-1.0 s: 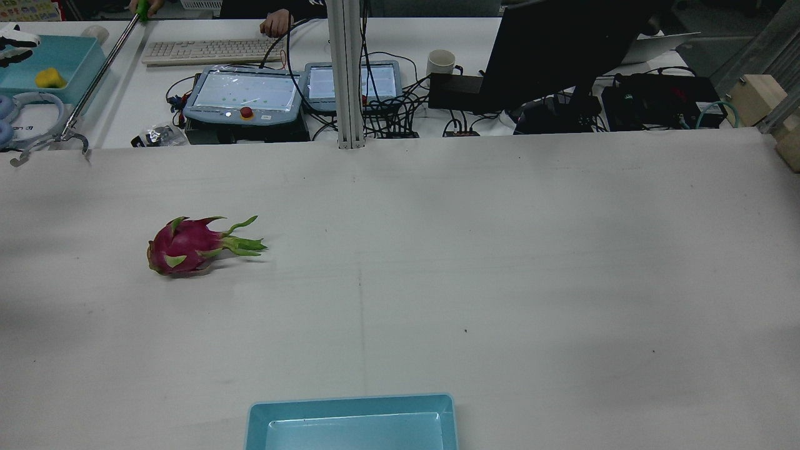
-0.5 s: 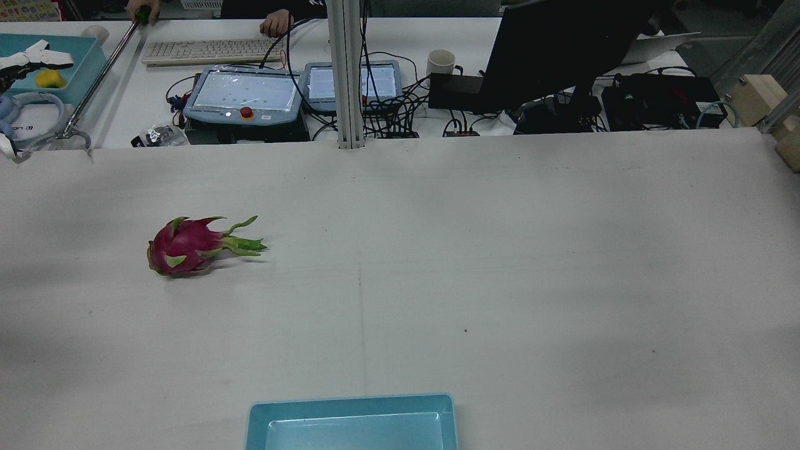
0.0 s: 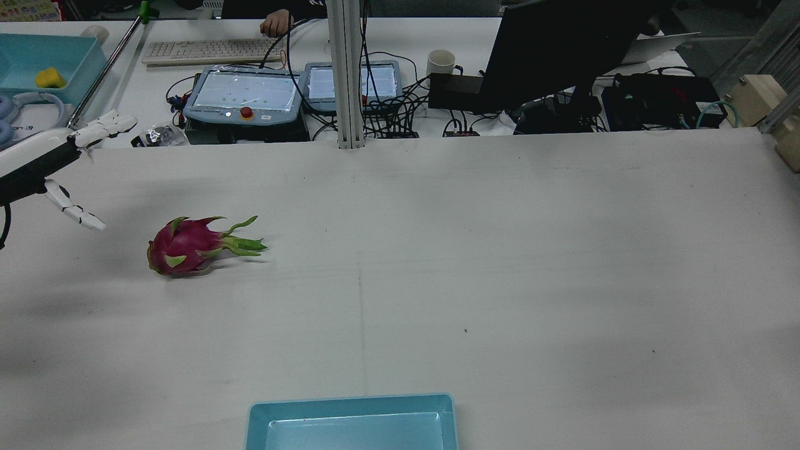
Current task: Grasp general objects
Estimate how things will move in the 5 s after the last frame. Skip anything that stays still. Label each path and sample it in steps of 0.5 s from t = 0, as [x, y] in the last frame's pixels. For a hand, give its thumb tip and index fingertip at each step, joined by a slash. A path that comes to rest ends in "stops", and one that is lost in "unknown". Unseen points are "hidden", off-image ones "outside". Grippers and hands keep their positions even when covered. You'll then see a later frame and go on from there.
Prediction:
pink dragon fruit: [195, 246] [195, 246] [195, 246] [195, 246] [195, 246] [195, 248] [204, 253] [238, 254] [287, 272] [332, 361] [347, 432]
white five-fingered robot hand: [104, 228]/[136, 122] [153, 267]/[179, 171] [156, 271]/[187, 176] [160, 276]/[194, 183] [167, 286]/[202, 195] [172, 294]/[201, 210] [183, 298]/[198, 225] [214, 296]/[234, 224] [256, 311]/[287, 239] [290, 404]/[341, 323] [289, 445]/[363, 400]

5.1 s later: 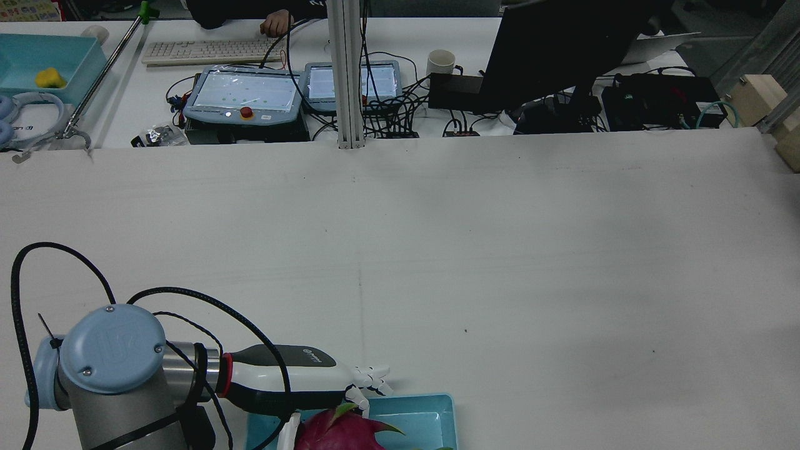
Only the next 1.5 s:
white five-fingered robot hand: [288, 449]/[366, 413] [273, 449]/[353, 434] [269, 449]/[362, 433] [270, 449]/[384, 427]

